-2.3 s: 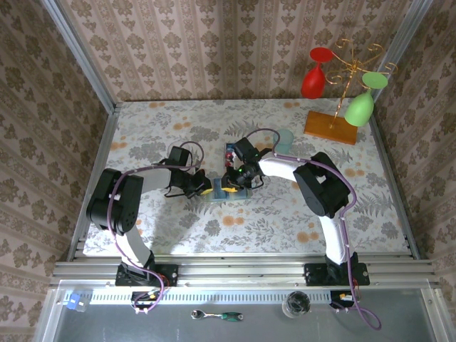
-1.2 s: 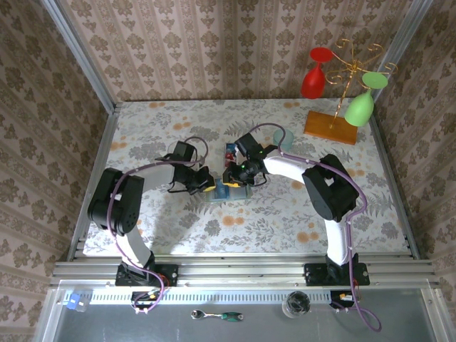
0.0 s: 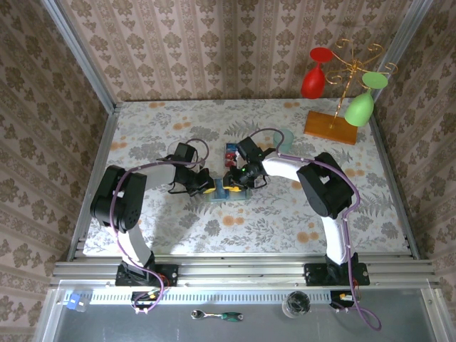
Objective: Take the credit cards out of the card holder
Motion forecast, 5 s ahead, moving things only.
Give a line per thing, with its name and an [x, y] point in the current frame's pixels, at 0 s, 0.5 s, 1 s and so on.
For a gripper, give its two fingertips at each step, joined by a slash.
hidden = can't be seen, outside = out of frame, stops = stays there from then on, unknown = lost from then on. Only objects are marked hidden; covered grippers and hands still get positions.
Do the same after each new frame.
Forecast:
blue credit card: [222, 189] [222, 188] [223, 187] [230, 186] [241, 178] [247, 155] [239, 144] [239, 140] [237, 148] stops
robot's right gripper: [225, 187]/[230, 188] [225, 186]/[228, 188] [229, 185]/[230, 186] [236, 182]/[236, 182] [245, 174]/[245, 174] [249, 152]/[249, 152] [243, 141]/[243, 141] [242, 137]/[242, 137] [241, 139]/[242, 136] [241, 143]/[243, 139] [231, 157]/[233, 156]

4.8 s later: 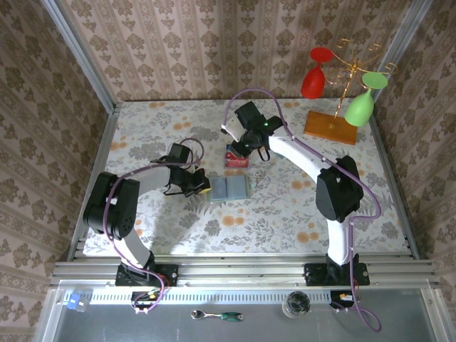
robot's left gripper: [209, 188]/[210, 188] [209, 188]/[209, 188] [208, 192]/[209, 192] [208, 192]/[209, 192] [208, 192]/[209, 192] [208, 192]/[209, 192] [208, 192]/[208, 192] [208, 192]/[208, 192] [211, 182]/[213, 181] [216, 185]/[220, 183] [218, 185]/[222, 183]
robot's right gripper: [235, 150]/[237, 147] [230, 167]/[232, 166] [227, 174]/[229, 174] [219, 183]/[225, 184] [215, 184]/[220, 185] [217, 187]/[222, 188] [221, 187]/[227, 188] [225, 186]/[229, 188] stops

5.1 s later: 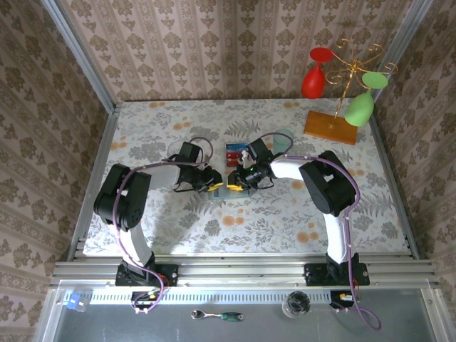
robot's left gripper: [219, 185]/[222, 183] [222, 186]/[224, 184] [226, 179]/[229, 177] [236, 175]/[240, 173] [238, 180]/[242, 178] [222, 175]/[225, 173] [211, 182]/[215, 180] [211, 186]/[214, 185] [211, 190]/[214, 188] [213, 188]/[213, 187] [214, 183]/[214, 183]
robot's right gripper: [228, 185]/[231, 186] [227, 184]/[231, 186] [237, 177]/[241, 179] [253, 173]/[260, 174] [253, 175]/[260, 177] [248, 178]/[253, 180] [250, 180]/[256, 182] [254, 180]/[261, 181] [242, 173]/[248, 174] [224, 182]/[229, 183] [224, 183]/[228, 185]

